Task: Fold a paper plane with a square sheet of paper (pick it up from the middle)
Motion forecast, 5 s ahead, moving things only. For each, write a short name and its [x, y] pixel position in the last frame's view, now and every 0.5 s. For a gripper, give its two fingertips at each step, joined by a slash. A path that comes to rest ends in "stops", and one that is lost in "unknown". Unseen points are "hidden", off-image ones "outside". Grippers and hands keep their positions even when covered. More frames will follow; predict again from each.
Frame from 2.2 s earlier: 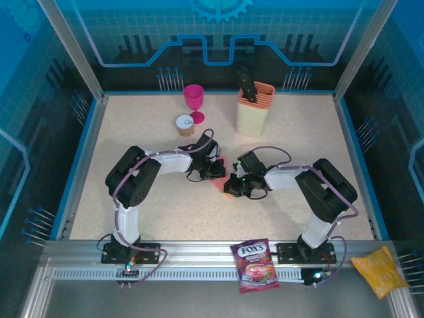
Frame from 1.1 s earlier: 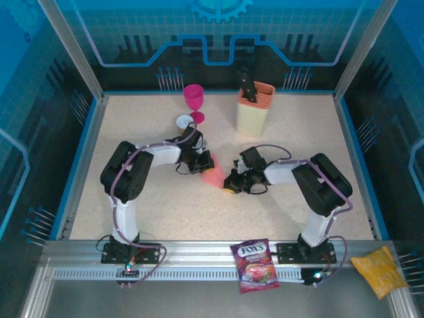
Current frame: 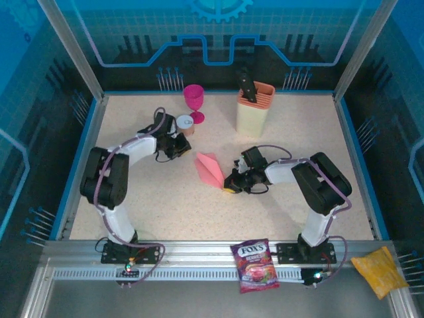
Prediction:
pink folded paper: [210, 170] [210, 170] [210, 171] [210, 171] [208, 171] [206, 173] stops
robot's left gripper: [188, 151]/[190, 150] [221, 170]/[222, 170] [221, 177]/[222, 177] [222, 182]/[222, 181] [217, 177]/[218, 177] [204, 166]/[205, 165] [211, 181]/[211, 181] [213, 183]/[213, 183] [213, 183]/[213, 182] [204, 168]/[206, 166] [204, 170]/[206, 169]
robot's right gripper: [226, 192]/[226, 192] [225, 192]/[225, 192] [225, 192]/[225, 192] [225, 192]/[225, 192] [225, 192]/[225, 192] [225, 192]/[225, 192] [233, 192]/[233, 192] [220, 189]/[220, 189] [217, 193]/[217, 193] stops

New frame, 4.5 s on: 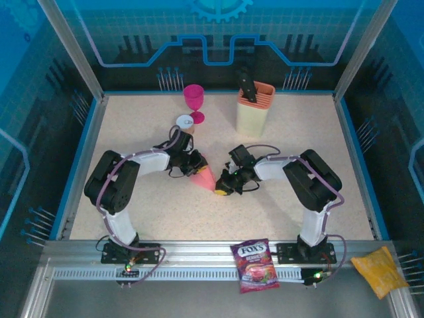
robot's left gripper: [204, 168]/[206, 166] [204, 170]/[206, 169] [206, 178]/[207, 177] [202, 173]/[203, 172] [196, 168]/[196, 167] [199, 173]/[199, 172] [204, 176]/[205, 175] [203, 175]/[204, 174] [196, 167]/[197, 166] [173, 147]/[175, 146] [206, 163]/[208, 162]
robot's right gripper: [218, 194]/[218, 194] [218, 194]/[218, 194] [218, 195]/[218, 195] [218, 195]/[218, 195] [218, 195]/[218, 195] [225, 185]/[225, 185] [210, 186]/[210, 186] stops

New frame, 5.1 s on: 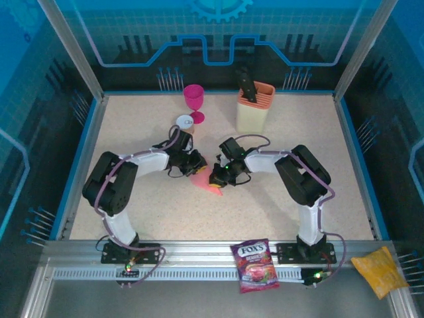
pink folded paper: [203, 175] [206, 178] [206, 177] [206, 177] [206, 177] [220, 167] [237, 156] [266, 159] [250, 164] [238, 165] [238, 165]
robot's left gripper: [204, 168]/[206, 166] [202, 173]/[203, 172] [202, 172]/[203, 171] [202, 172]/[203, 171] [202, 172]/[203, 171] [201, 171]/[203, 170] [186, 141]/[198, 128] [166, 164]/[182, 149] [158, 177]/[174, 161] [159, 180]/[176, 164] [215, 168]/[233, 161]
robot's right gripper: [211, 186]/[211, 186] [214, 186]/[214, 186] [225, 190]/[231, 192] [224, 197]/[228, 198] [219, 192]/[224, 193] [220, 190]/[220, 190] [246, 171]/[246, 171] [285, 170]/[285, 170] [241, 181]/[246, 177] [228, 181]/[244, 178] [254, 169]/[267, 175]

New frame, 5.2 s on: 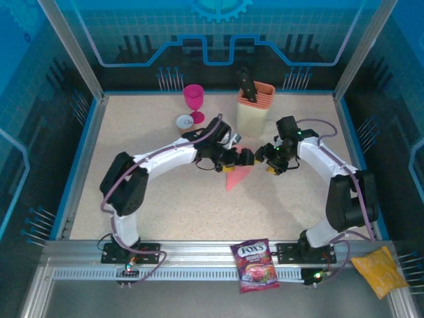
pink folded paper: [238, 165] [238, 165] [233, 168] [228, 175] [225, 177] [224, 178] [223, 179] stops
robot's left gripper: [234, 169]/[253, 165] [239, 173]/[257, 170] [228, 174]/[246, 170] [222, 185]/[239, 181] [220, 185]/[235, 180] [220, 185]/[235, 179] [204, 173]/[222, 170] [202, 181]/[218, 188] [209, 190]/[222, 201] [211, 193]/[222, 202] [214, 195]/[218, 199]
robot's right gripper: [256, 162]/[266, 170] [258, 169]/[268, 177] [259, 172]/[267, 180] [242, 177]/[247, 181] [235, 180]/[240, 184] [232, 183]/[235, 185] stops

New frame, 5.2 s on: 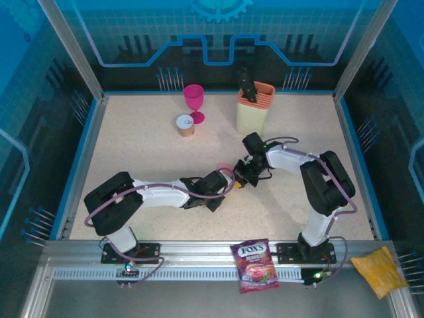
pink folded paper: [222, 182] [224, 183] [225, 185] [226, 187] [227, 188] [227, 189] [227, 189] [227, 188] stops
robot's right gripper: [232, 185]/[232, 185] [240, 176]/[243, 178] [229, 168]/[229, 168] [222, 177]/[222, 177] [228, 180]/[228, 180] [228, 180]/[228, 180] [228, 180]/[229, 180] [228, 158]/[228, 158] [228, 191]/[228, 191] [221, 192]/[221, 192] [223, 195]/[224, 195]

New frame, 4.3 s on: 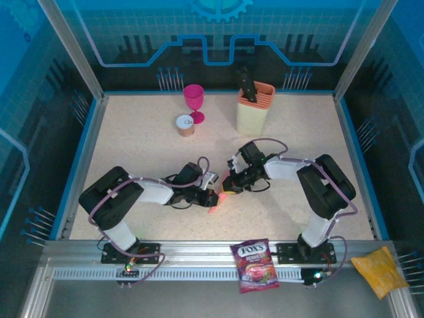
robot's right gripper: [222, 192]/[222, 192] [223, 195]/[223, 195] [224, 196]/[224, 196] [223, 194]/[223, 194] [230, 192]/[231, 192] [241, 179]/[241, 179] [224, 193]/[224, 193] stops

